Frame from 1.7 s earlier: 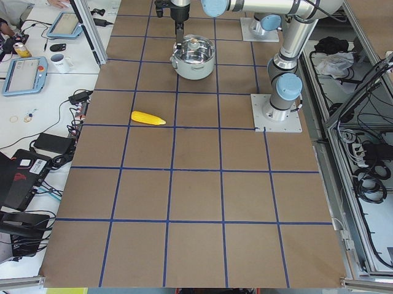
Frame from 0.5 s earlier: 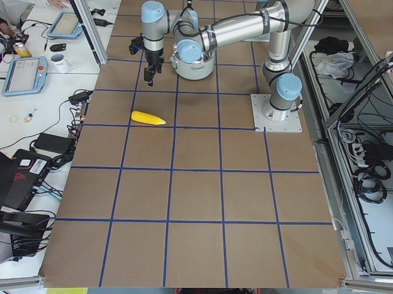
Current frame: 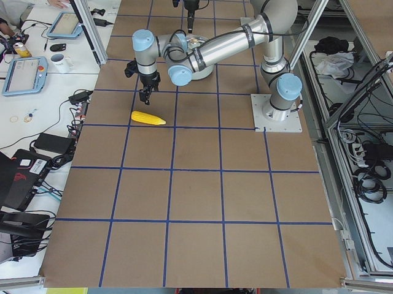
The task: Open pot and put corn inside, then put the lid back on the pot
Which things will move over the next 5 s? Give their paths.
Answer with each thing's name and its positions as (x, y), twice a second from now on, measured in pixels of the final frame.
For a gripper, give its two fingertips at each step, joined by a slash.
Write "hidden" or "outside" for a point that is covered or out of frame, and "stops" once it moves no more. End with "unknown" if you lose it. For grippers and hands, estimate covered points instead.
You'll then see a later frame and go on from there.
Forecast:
yellow corn cob: (148, 118) (148, 118) (148, 118) (148, 118) (150, 109) (157, 81) (167, 55) (180, 42) (193, 46) (195, 51) (193, 56)
glass pot lid: (194, 48) (194, 48) (194, 48) (194, 48) (192, 41) (189, 22) (187, 7) (187, 2) stops
robot's left gripper: (147, 106)/(155, 94) (144, 120)/(153, 108) (146, 124)/(154, 112) (147, 126)/(154, 114) (150, 121)/(153, 116) (157, 99)/(159, 93) (168, 60)/(169, 56) (184, 40)/(185, 36) (198, 48)/(199, 45) (198, 51)/(199, 47) (194, 51)/(197, 40)
robot's right gripper: (189, 34)/(191, 23) (190, 45)/(193, 35) (191, 47)/(193, 37) (192, 47)/(193, 41) (190, 42)/(191, 36) (185, 16)/(185, 12) outside stops

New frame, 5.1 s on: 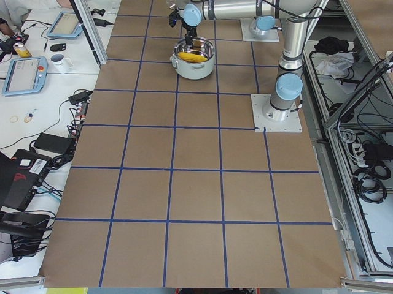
glass pot lid: (187, 2) (188, 8) (191, 22) (194, 37) (194, 44) (194, 47) stops
robot's left gripper: (193, 49)/(196, 38) (176, 55)/(181, 44) (168, 69)/(173, 58) (167, 76)/(171, 63) (172, 68)/(171, 56) (179, 58)/(178, 46) (183, 47)/(184, 35) stops
robot's right gripper: outside (185, 2)/outside (188, 18)/(188, 13) (190, 35)/(191, 30) (192, 43)/(193, 38) (192, 46)/(193, 40) (192, 47)/(193, 41) (192, 47)/(192, 41) (192, 47)/(192, 41) (192, 47)/(192, 41) (188, 42)/(189, 32)

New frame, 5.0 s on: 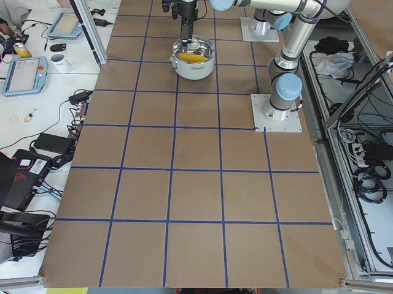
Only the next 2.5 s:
robot's right gripper: (188, 42)/(189, 32) (188, 7)/outside outside stops

